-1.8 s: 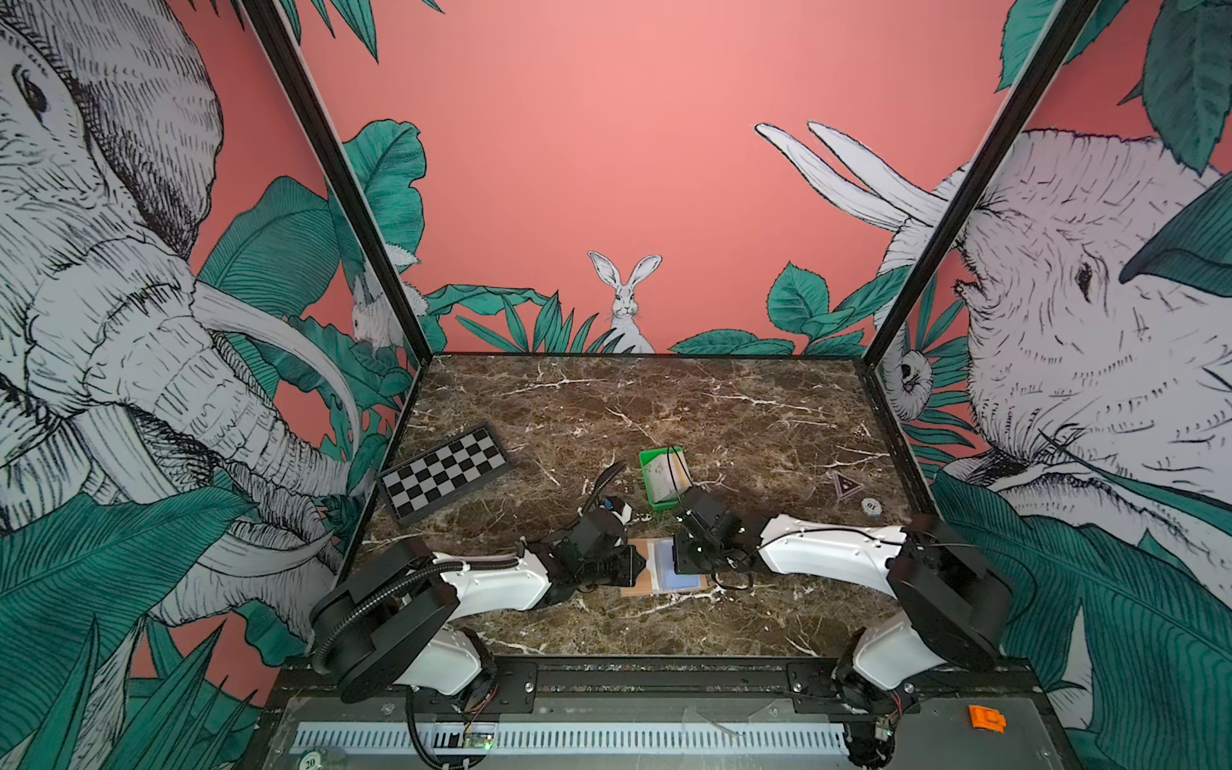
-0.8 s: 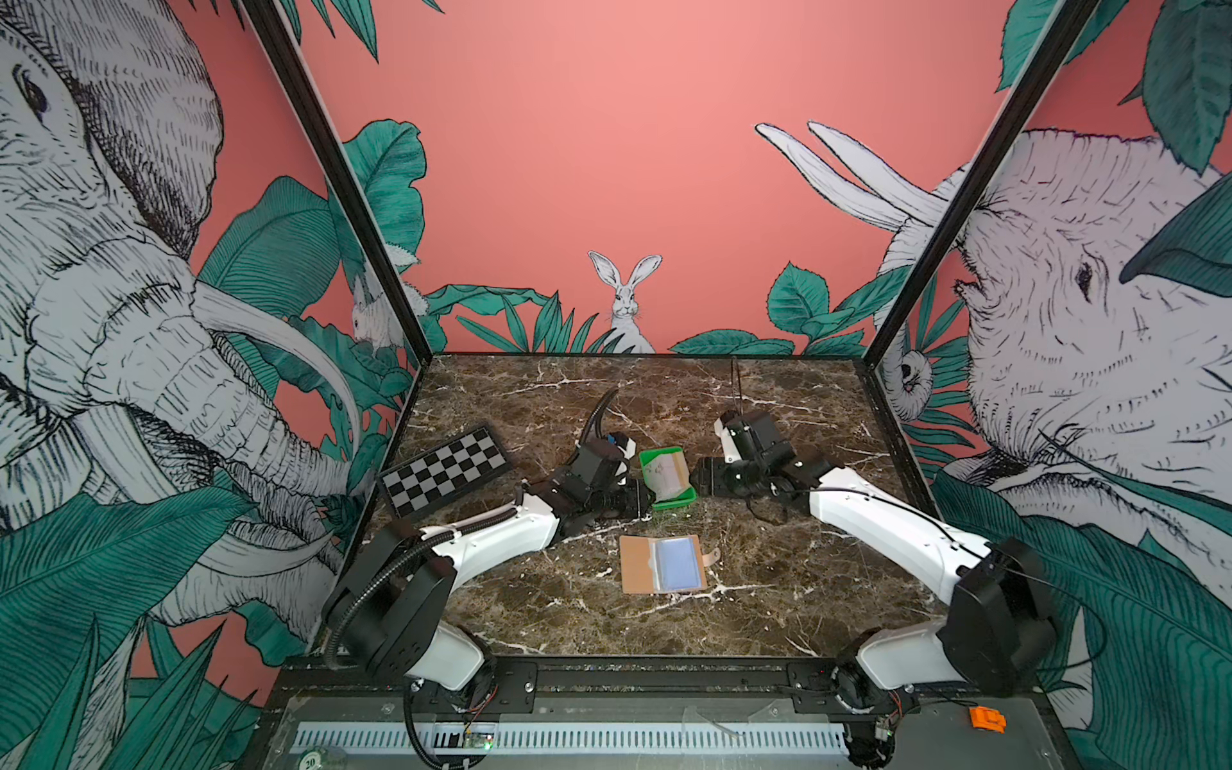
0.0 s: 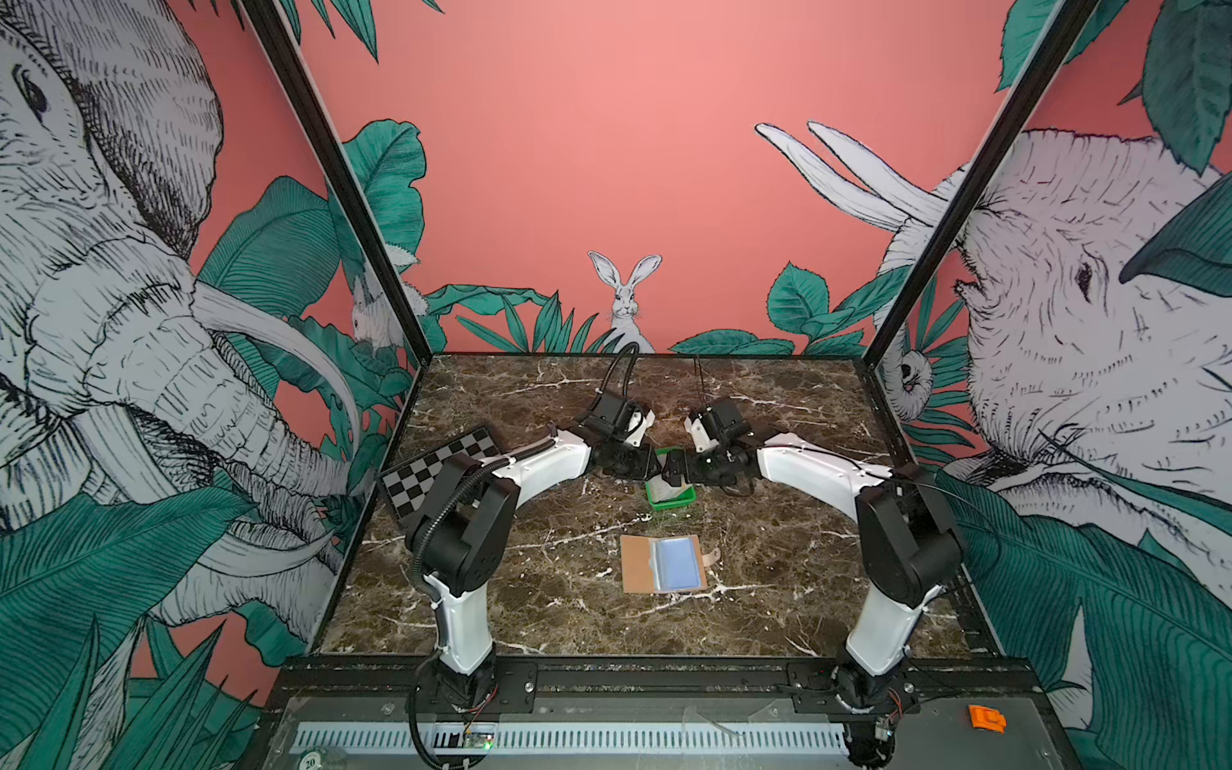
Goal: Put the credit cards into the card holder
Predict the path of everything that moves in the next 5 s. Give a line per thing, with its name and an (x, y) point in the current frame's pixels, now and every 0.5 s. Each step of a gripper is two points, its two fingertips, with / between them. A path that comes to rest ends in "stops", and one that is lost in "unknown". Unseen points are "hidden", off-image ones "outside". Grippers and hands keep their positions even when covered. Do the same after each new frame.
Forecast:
robot's right gripper: (663, 476)/(700, 476) (660, 471)/(695, 471) (660, 477)/(695, 478) (660, 481)/(695, 482) (665, 477)/(700, 478) (670, 471)/(704, 473) (674, 476)/(708, 478) (682, 472)/(694, 473) (673, 468)/(677, 468) stops

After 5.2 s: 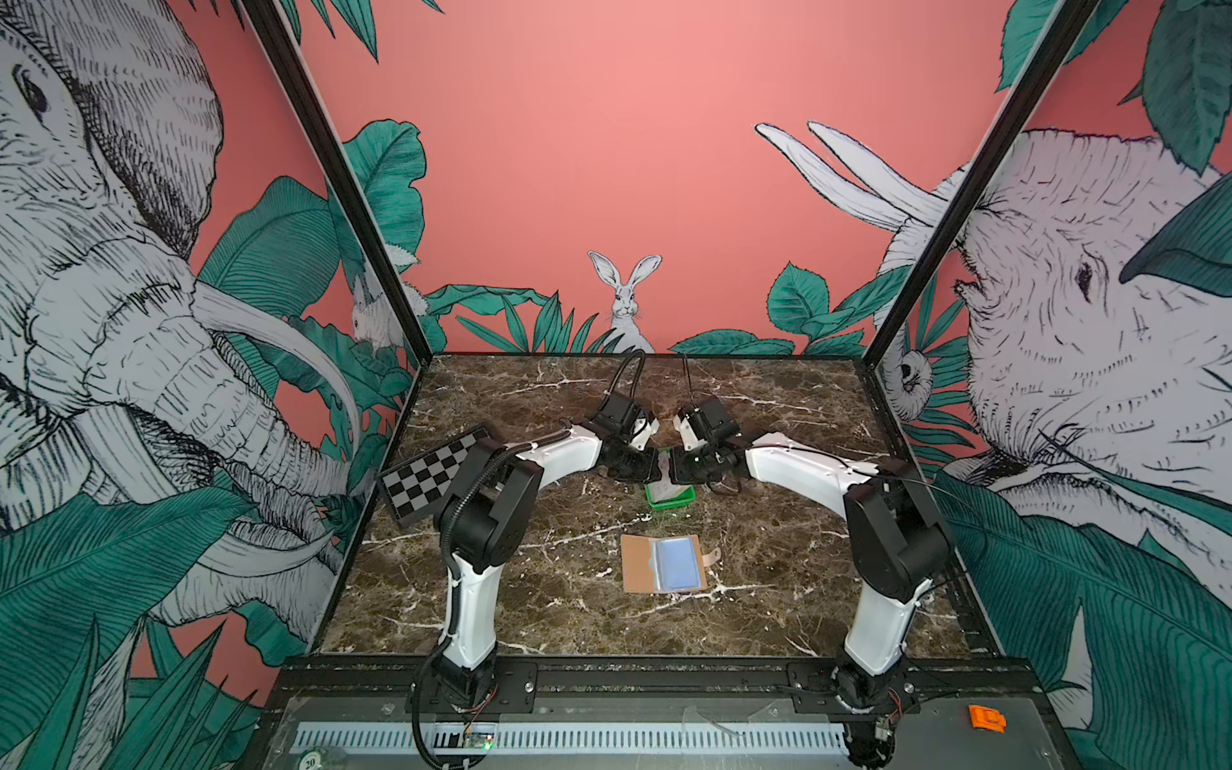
robot's right gripper: (668, 474)/(670, 474) (669, 476)/(670, 476) (667, 471)/(686, 471) (661, 476)/(691, 476) (662, 482)/(692, 482) (663, 469)/(692, 470) (668, 473)/(696, 474) (675, 467)/(688, 468) (668, 466)/(674, 467) (662, 465)/(666, 466) (661, 467)/(664, 468)

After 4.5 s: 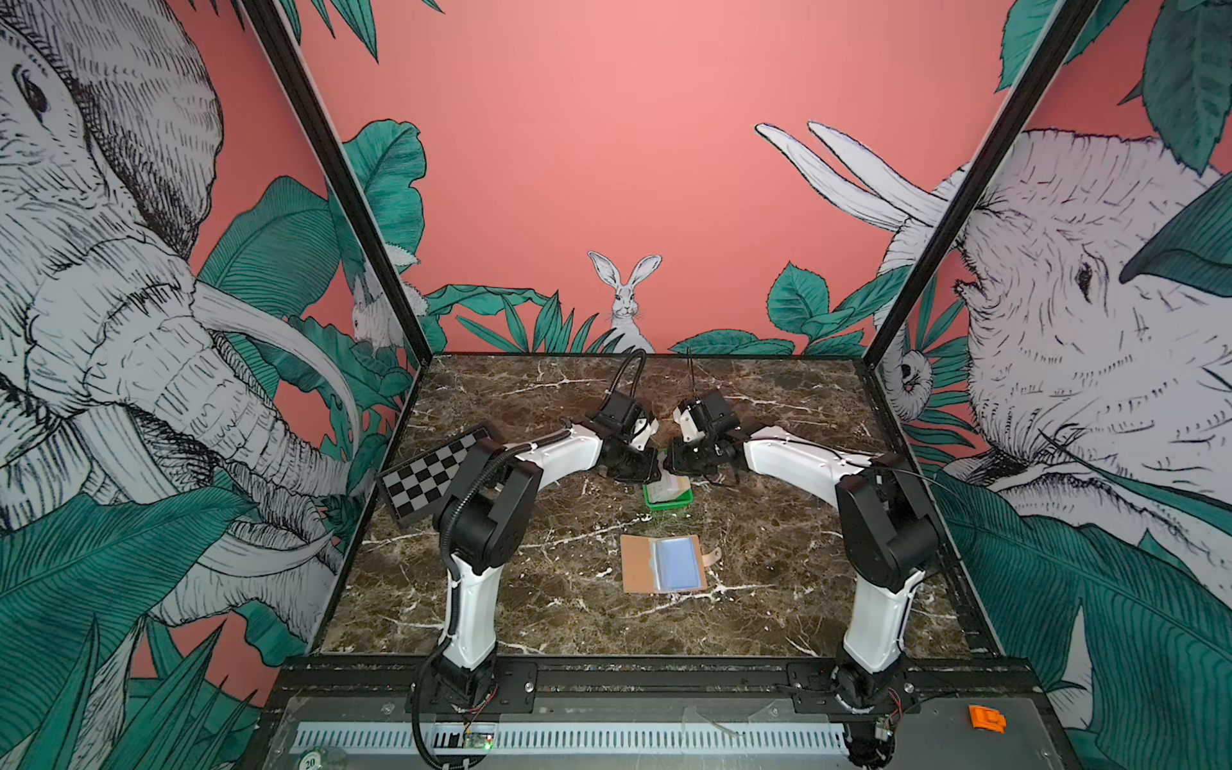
pale pink credit card: (664, 477) (664, 477) (664, 477) (664, 477) (664, 477) (670, 479) (695, 503) (705, 521) (701, 524) (691, 518) (685, 518)
robot's left gripper: (654, 478)/(661, 478) (655, 478)/(661, 478) (655, 478)/(661, 479) (655, 478)/(661, 479) (652, 475)/(658, 476) (645, 469)/(653, 470) (631, 501)/(643, 501) (636, 531)/(647, 530) (661, 530)/(668, 531) (669, 531)/(675, 532) (674, 527)/(678, 527)
robot's right gripper: (662, 465)/(666, 466) (661, 467)/(664, 468) (660, 469)/(663, 470) (661, 469)/(662, 470) (662, 466)/(662, 466) (681, 477)/(681, 477) (702, 499)/(702, 499) (712, 520)/(712, 520) (709, 524)/(709, 524) (700, 516)/(700, 516) (695, 522)/(696, 522)

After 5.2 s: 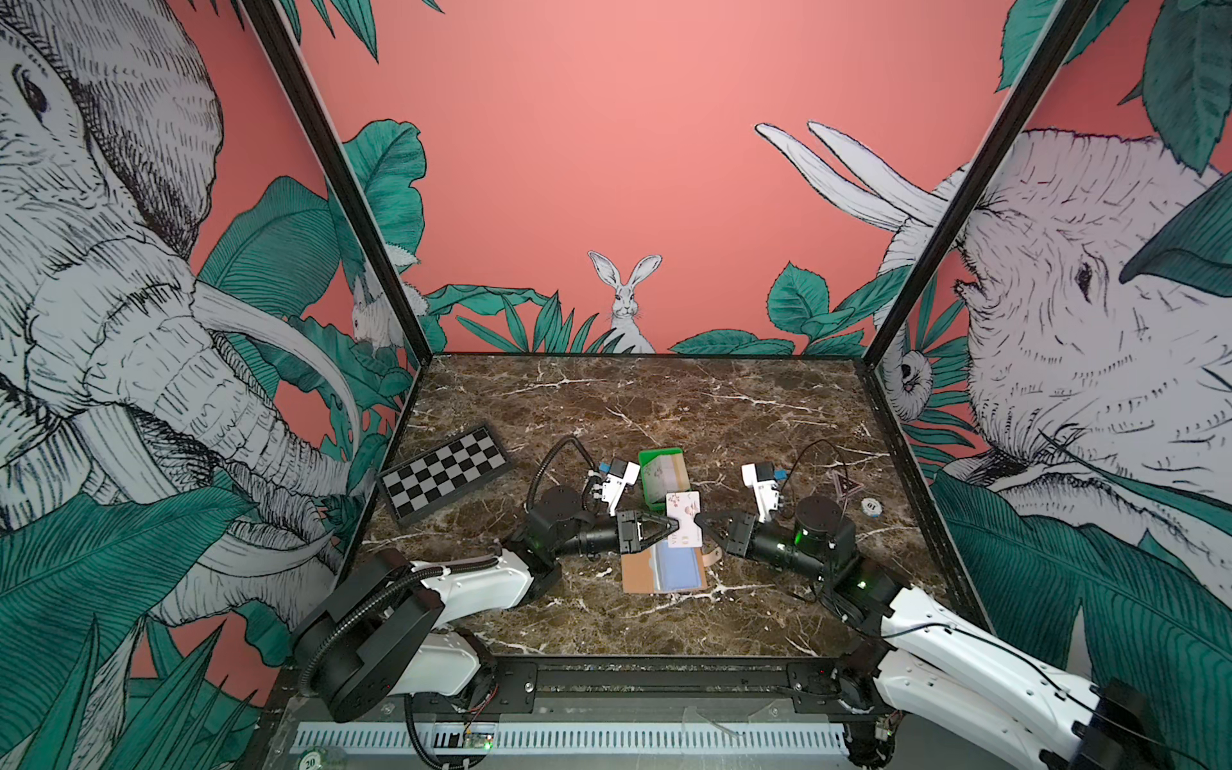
pale pink credit card: (683, 520) (676, 526) (669, 531) (662, 537) (659, 549) (654, 553) (650, 555) (647, 559) (649, 560) stops
robot's left gripper: (675, 526)/(678, 526) (676, 528)/(677, 528) (674, 530)/(674, 530) (659, 543)/(659, 543) (656, 559)/(656, 559) (651, 558)/(652, 558) (647, 560)/(648, 560) (645, 564)/(645, 564) (649, 565)/(650, 565) stops
robot's right gripper: (694, 520)/(695, 520) (692, 523)/(693, 523) (693, 528)/(696, 528) (698, 552)/(705, 552) (706, 570)/(714, 570) (704, 578)/(713, 578) stops

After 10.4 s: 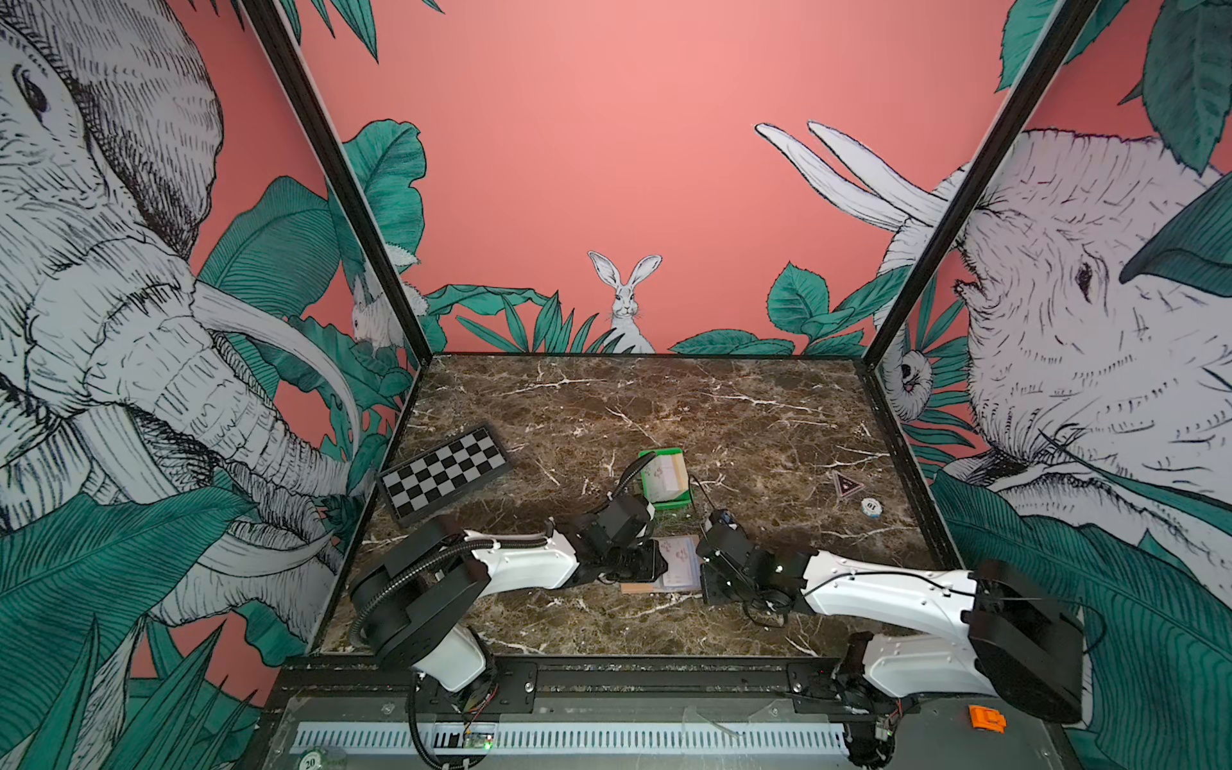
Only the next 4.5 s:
robot's right gripper: (708, 580)/(709, 580) (710, 572)/(713, 572) (697, 557)/(702, 557) (696, 558)/(700, 558) (697, 561)/(701, 562) (690, 564)/(699, 565) (687, 565)/(695, 566) (686, 568)/(694, 569) (685, 563)/(692, 564) (674, 562)/(681, 562)

